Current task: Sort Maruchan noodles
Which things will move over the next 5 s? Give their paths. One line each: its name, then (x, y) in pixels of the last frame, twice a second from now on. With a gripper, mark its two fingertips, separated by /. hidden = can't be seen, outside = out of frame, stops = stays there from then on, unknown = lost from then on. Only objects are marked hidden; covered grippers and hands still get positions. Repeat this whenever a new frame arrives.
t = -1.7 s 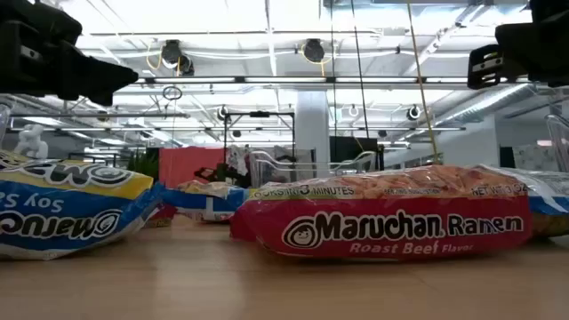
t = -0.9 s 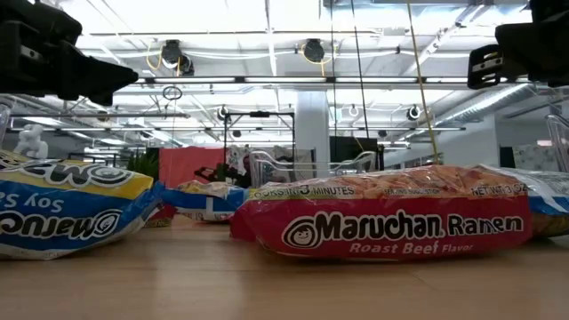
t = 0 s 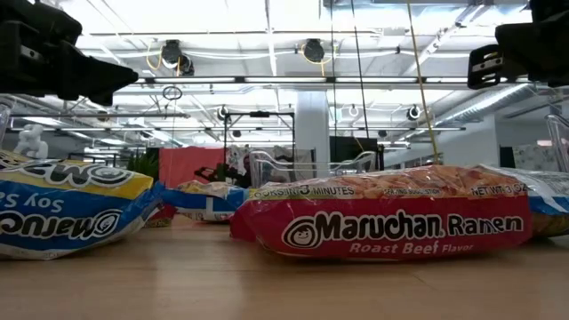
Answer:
robot's right gripper: (501, 45)/(501, 45) (501, 45)/(501, 45) (478, 60)/(478, 60) (461, 64)/(461, 64) (448, 84)/(448, 84) (448, 55)/(448, 55) outside outside outside (409, 12)/(409, 12) (427, 46)/(439, 52)

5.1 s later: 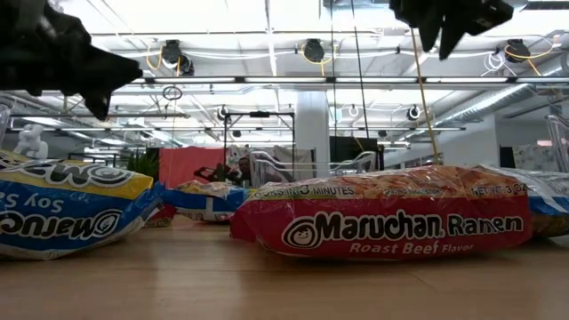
robot's left gripper: (143, 72)/(140, 65) (144, 38)/(142, 30) (178, 0)/outside outside outside outside outside outside outside (233, 5)/outside (261, 16)/(265, 1)
robot's right gripper: (430, 56)/(445, 62) (428, 101)/(451, 108) (428, 137)/(452, 145) (422, 172)/(445, 182) (419, 177)/(441, 188) (427, 183)/(448, 196) (424, 198)/(444, 215) (426, 201)/(449, 221) (431, 206)/(437, 213) (412, 184)/(412, 184) (386, 128)/(386, 128)

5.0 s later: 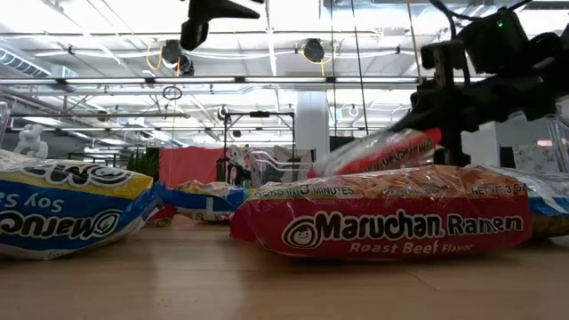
red and white ramen packet: (376, 158) (365, 111) (361, 76) (362, 50) (364, 25) (373, 19) (387, 28) (384, 35) (377, 40) (372, 40) (369, 42)
robot's left gripper: (261, 16)/(265, 1) (260, 33)/(270, 2) (266, 23)/outside (269, 17)/outside (274, 2)/outside (291, 9)/outside (328, 42)/outside (345, 64)/(351, 4) (344, 61)/(348, 23) (345, 52)/(347, 34) (344, 53)/(348, 37)
robot's right gripper: (386, 128)/(386, 128) (374, 74)/(374, 74) (369, 31)/(369, 31) (379, 10)/(379, 10) outside outside outside outside (384, 3)/(384, 3) (381, 7)/(381, 8) outside/(372, 20)

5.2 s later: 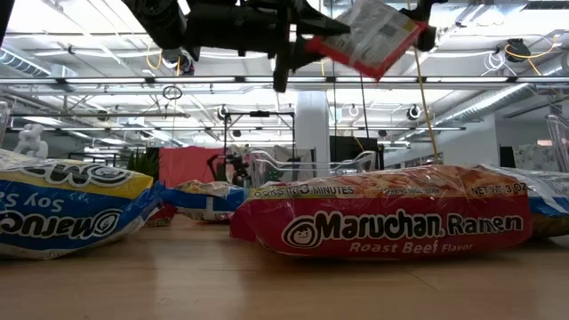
red and white ramen packet: (366, 37) (352, 3) (349, 0) (363, 0) (362, 0) (364, 6) (372, 15) (371, 18) (370, 20) (370, 23) hidden
robot's left gripper: (345, 40)/(348, 24) (337, 3)/outside outside outside outside (347, 7)/outside (349, 17)/(354, 1) (350, 18)/(356, 3) (351, 16)/(356, 0) (349, 25)/outside (328, 10)/outside
robot's right gripper: outside/(369, 18) outside outside outside outside outside outside/(381, 10) outside/(376, 28) (384, 6)/(378, 25) (383, 12)/(378, 27) (403, 8)/(399, 23)

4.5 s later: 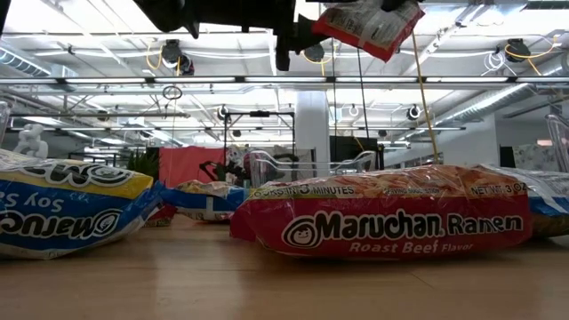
red and white ramen packet: (370, 23) hidden hidden hidden hidden hidden (567, 68) hidden hidden hidden hidden
robot's left gripper: (349, 25)/outside (328, 10)/outside (308, 30)/outside (314, 12)/outside outside outside outside outside outside (242, 14)/outside (225, 13)/outside
robot's right gripper: (383, 12)/(378, 27) (403, 8)/(399, 23) outside outside outside outside outside outside outside outside outside/(445, 14)

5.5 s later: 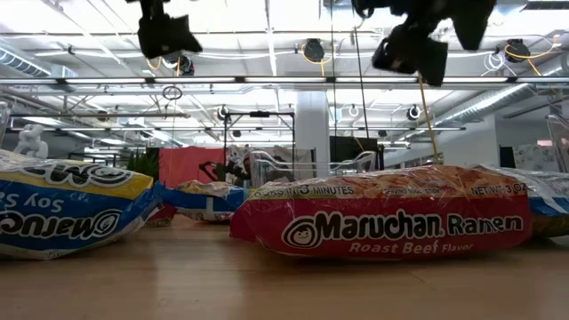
blue and white ramen packet: (528, 201) (528, 201) (528, 201) (527, 201) (501, 187) (442, 154) (396, 123) (358, 93) (320, 64) (312, 59) (312, 61)
robot's left gripper: (200, 54)/(198, 2) (191, 67)/(195, 20) (188, 69)/(197, 24) (190, 69)/(200, 23) (195, 64)/(206, 16) (242, 31)/outside (267, 14)/outside (271, 6)/outside (273, 21)/outside (277, 28)/outside (292, 66)/(303, 12)
robot's right gripper: (472, 52)/(440, 85) (507, 138)/(468, 157) (515, 189)/(473, 199) (494, 212)/(462, 216) (462, 199)/(461, 199) (426, 122)/(426, 122) (369, 69)/(369, 69) (330, 28)/(330, 28) (322, 26)/(322, 26) (318, 14)/(318, 14) (319, 19)/(319, 19)

